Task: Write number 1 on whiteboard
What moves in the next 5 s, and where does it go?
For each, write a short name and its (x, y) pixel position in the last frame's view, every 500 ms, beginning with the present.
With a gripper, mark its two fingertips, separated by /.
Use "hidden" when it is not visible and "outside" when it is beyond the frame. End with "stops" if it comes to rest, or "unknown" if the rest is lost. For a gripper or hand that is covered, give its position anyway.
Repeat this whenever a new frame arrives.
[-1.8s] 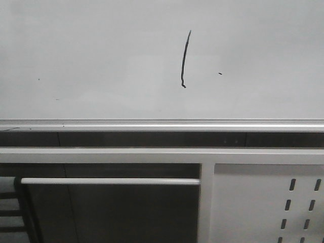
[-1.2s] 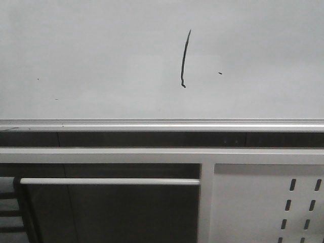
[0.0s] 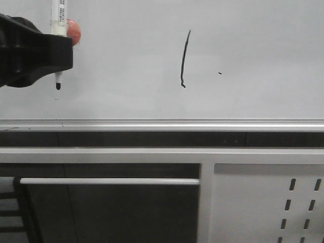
white marker with red magnet: (59, 19) (71, 26) (84, 33) (84, 62) (87, 84) (99, 78) (99, 61) (97, 51) (91, 51) stops
black robot gripper: (68, 53)/(59, 50) (88, 62)/(75, 58) (108, 70)/(91, 66) (105, 113)/(92, 99) (104, 145)/(95, 123) (118, 138)/(107, 117) (122, 115)/(108, 99) (123, 100)/(107, 87) (117, 99)/(102, 87) stops

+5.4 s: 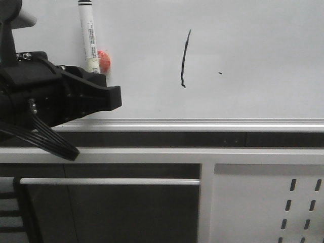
black robot gripper: (117, 98)/(102, 85) (117, 98)/(108, 85) outside outside outside outside outside outside outside outside outside

